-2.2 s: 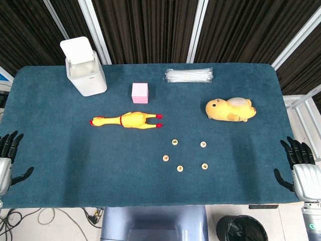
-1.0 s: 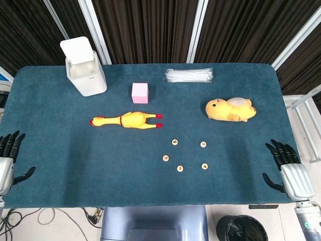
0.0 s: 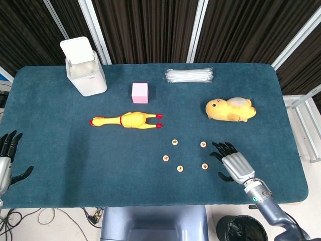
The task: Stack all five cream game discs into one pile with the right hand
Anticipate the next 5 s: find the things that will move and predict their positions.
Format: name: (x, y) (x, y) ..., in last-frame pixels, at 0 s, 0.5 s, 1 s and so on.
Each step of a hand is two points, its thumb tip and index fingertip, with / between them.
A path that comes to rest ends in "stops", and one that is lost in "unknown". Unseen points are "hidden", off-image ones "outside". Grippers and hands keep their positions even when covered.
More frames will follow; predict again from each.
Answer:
cream game disc: (205, 166) (205, 166) (205, 166) (205, 167) (205, 168) (205, 169) (204, 168) (204, 158) (205, 145) stops
right hand: (219, 173)/(210, 155) (210, 174)/(202, 159) (209, 173)/(204, 162) (208, 172)/(203, 162) (207, 171)/(203, 163) (206, 172)/(203, 165) (206, 171)/(203, 165) (206, 161)/(204, 154) (206, 148)/(204, 141) stops

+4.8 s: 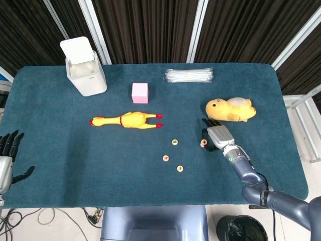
right hand: (205, 146)/(203, 139) (205, 147)/(203, 140) (205, 148)/(203, 141) (205, 147)/(203, 141) (204, 147)/(202, 141) (202, 147)/(198, 137) (191, 145)/(187, 134) (183, 145)/(178, 134) (178, 145)/(173, 134) (178, 146)/(174, 137) (177, 147)/(174, 139)

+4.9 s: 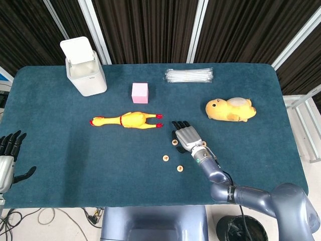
cream game disc: (175, 143) (175, 144) (176, 144) (179, 141) (190, 141) (198, 143) (202, 144) stops
right hand: (177, 147)/(174, 139) (177, 147)/(174, 140) (177, 148)/(175, 141) (180, 145)/(178, 138) (192, 144)/(189, 137) (199, 147)/(197, 140) (204, 147)/(201, 140) stops

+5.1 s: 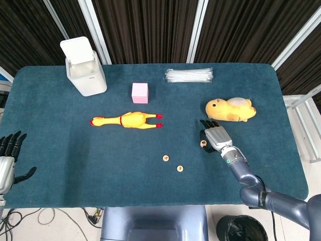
right hand: (204, 147)/(202, 140) (205, 147)/(203, 140) (203, 148)/(200, 139) (199, 150)/(193, 137) (184, 158)/(176, 144) (171, 161)/(162, 148) (168, 162)/(161, 150) (168, 163)/(163, 154) (169, 163)/(165, 156) (169, 164)/(166, 157) (169, 164)/(166, 158)

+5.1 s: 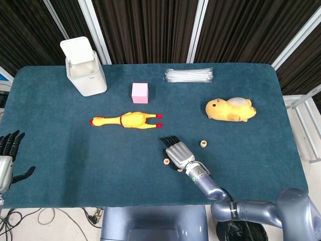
cream game disc: (167, 162) (168, 161) (170, 157) (185, 145) (204, 140) (205, 142) stops
right hand: (169, 164)/(166, 158) (170, 164)/(167, 157) (173, 160)/(170, 154) (188, 148)/(186, 142) (207, 143)/(205, 137) (208, 145)/(206, 138) stops

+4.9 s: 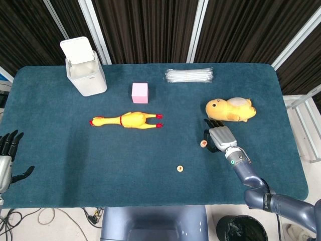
right hand: (207, 146)/(205, 140) (207, 145)/(205, 139) (208, 142)/(206, 136) (205, 144)/(200, 134) (203, 149)/(197, 138) (202, 150)/(197, 140) (204, 150)/(199, 141) (203, 154)/(198, 144) (201, 162)/(193, 150) (194, 171)/(184, 158) (184, 175)/(174, 162)

